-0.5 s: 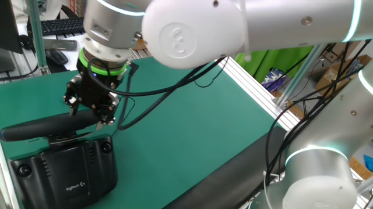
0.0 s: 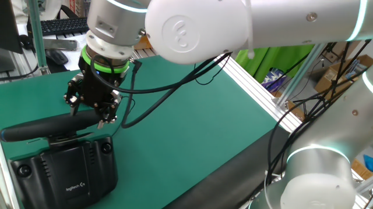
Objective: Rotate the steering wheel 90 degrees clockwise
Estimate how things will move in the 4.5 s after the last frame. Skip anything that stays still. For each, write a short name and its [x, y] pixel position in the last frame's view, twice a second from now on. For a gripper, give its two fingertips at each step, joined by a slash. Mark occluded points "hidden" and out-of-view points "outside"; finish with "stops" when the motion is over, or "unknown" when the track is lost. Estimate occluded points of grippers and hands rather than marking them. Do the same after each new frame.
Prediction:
gripper: [75, 115]/[97, 126] [76, 114]/[98, 124] [76, 115]/[100, 123] [75, 116]/[100, 121] [78, 118]/[96, 121] [79, 118]/[96, 121] [79, 117]/[95, 122] [75, 114]/[98, 123] [82, 100]/[113, 109] [106, 95]/[134, 100]

